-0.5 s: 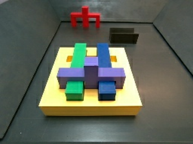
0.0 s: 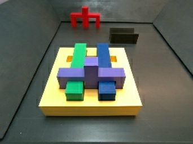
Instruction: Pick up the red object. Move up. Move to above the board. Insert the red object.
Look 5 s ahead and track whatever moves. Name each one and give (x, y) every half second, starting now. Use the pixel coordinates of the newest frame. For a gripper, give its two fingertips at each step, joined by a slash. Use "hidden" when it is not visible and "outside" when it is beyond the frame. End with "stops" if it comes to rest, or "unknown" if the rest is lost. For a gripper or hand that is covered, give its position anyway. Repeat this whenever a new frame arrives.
red three-legged block: (85, 17) (85, 17) (85, 17) (85, 17) (85, 17) (84, 17) (83, 17) (83, 16) (82, 10) hidden hidden
robot gripper: outside outside (78, 8)/(95, 9) (76, 9)/(92, 11) (78, 10)/(89, 11) (80, 10)/(87, 10) (79, 10)/(87, 10) (79, 8)/(86, 9) (78, 2)/(86, 2) outside outside

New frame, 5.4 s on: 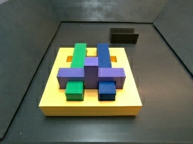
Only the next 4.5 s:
red three-legged block: hidden (89, 0) (92, 0) (90, 3) (89, 22) (88, 31) (90, 34) (90, 40) (91, 46) (93, 49)
robot gripper: outside outside outside outside (82, 14)/(97, 15) (81, 20)/(96, 21) (82, 24)/(97, 25) (84, 30)/(98, 30) (84, 36)/(98, 37) (86, 39)/(100, 40)

